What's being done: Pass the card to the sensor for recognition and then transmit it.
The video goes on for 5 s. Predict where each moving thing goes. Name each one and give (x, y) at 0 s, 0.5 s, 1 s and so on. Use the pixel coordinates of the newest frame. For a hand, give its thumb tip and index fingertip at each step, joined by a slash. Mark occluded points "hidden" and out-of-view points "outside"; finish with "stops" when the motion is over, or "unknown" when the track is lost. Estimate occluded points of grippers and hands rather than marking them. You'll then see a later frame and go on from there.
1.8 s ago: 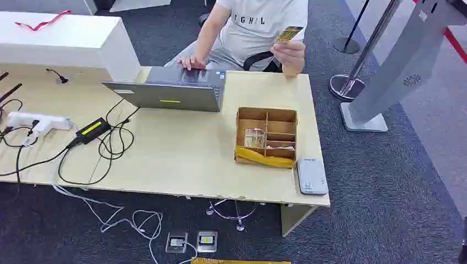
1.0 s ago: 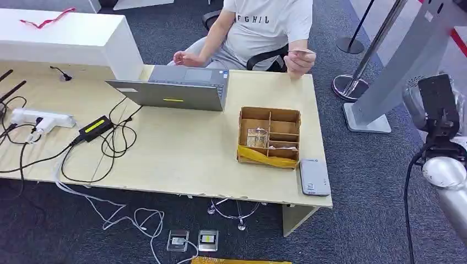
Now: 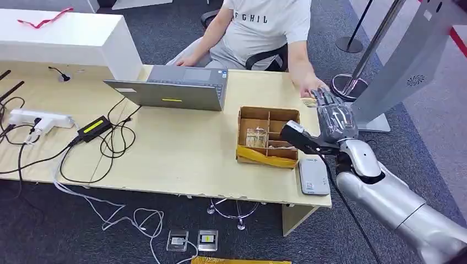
yellow printed card: (311, 101) (314, 119) (315, 114) (324, 128) (325, 140) (326, 153) (327, 164) (325, 163) (315, 148) (306, 133) (311, 105)
five-fingered robot hand: (312, 117)/(313, 91) (312, 124)/(316, 90) (313, 121)/(312, 104) (321, 131)/(320, 121) (322, 144)/(320, 134) (322, 156)/(321, 146) (324, 167)/(323, 157) (322, 166)/(321, 157) (312, 152)/(312, 142) (302, 137)/(304, 128) (307, 108)/(309, 98)
human hand on the left: (188, 66)/(178, 69) (190, 66)/(180, 69) (193, 66)/(182, 69) (194, 67)/(183, 69) (196, 68)/(186, 70) (197, 68)/(188, 71) (199, 69)/(190, 72) (200, 69)/(191, 72) (201, 69)/(190, 71) (201, 69)/(190, 71) (217, 69)/(206, 71)
human hand on the right: (314, 95)/(304, 96) (317, 112)/(309, 111) (318, 108)/(309, 109) (336, 82)/(339, 88) (309, 51)/(307, 54) (282, 20)/(276, 20) (265, 2)/(257, 0) (263, 2)/(255, 1) (261, 2)/(254, 2) (259, 1)/(252, 3) (257, 1)/(250, 2)

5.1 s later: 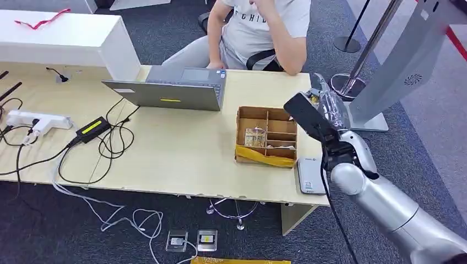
yellow printed card: (313, 100) (301, 98) (304, 101) (296, 76) (235, 8) (227, 12) (220, 15) (218, 12) (218, 6) stops
five-fingered robot hand: (309, 103)/(310, 93) (298, 101)/(296, 90) (301, 105)/(301, 94) (305, 104)/(314, 80) (307, 104)/(317, 77) (309, 116)/(316, 86) (305, 137)/(309, 109) (299, 150)/(303, 121) (295, 154)/(300, 122) (292, 154)/(298, 123) (290, 153)/(296, 123)
human hand on the left: (222, 70)/(211, 72) (217, 69)/(208, 72) (216, 71)/(208, 74) (216, 71)/(208, 74) (217, 72)/(209, 75) (215, 73)/(207, 76) (213, 72)/(205, 75) (210, 71)/(201, 74) (204, 70)/(195, 73) stops
human hand on the right: (257, 1)/(250, 1) (269, 89)/(258, 66) (296, 96)/(283, 93) (298, 69)/(287, 70) (242, 9)/(234, 15) (235, 12)/(229, 19) (230, 14)/(224, 21) (228, 12)/(223, 18) (229, 8)/(224, 14) (230, 7)/(226, 13) (232, 5)/(227, 12)

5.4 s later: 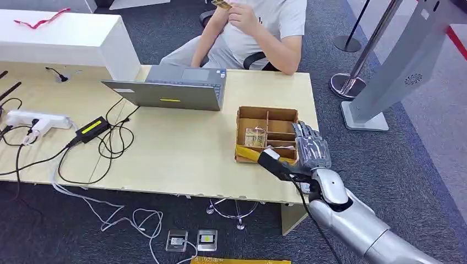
yellow printed card: (222, 4) (223, 9) (237, 36) (251, 63) (262, 85) stops
five-fingered robot hand: (287, 153)/(294, 124) (281, 154)/(287, 124) (280, 155)/(281, 131) (278, 155)/(275, 138) (277, 154)/(276, 144) (275, 147)/(274, 138) (272, 134)/(270, 125) (266, 101)/(263, 92) (268, 98)/(266, 88) (281, 99)/(285, 84) (294, 100)/(304, 79)
human hand on the right: (233, 4)/(228, 11) (231, 10)/(231, 1) (236, 35)/(233, 30) (240, 59)/(234, 59) (244, 79)/(236, 83) (244, 81)/(237, 85) (247, 81)/(241, 82) (258, 78)/(257, 63) (252, 85)/(255, 68) (253, 78)/(254, 65) (255, 71)/(252, 62)

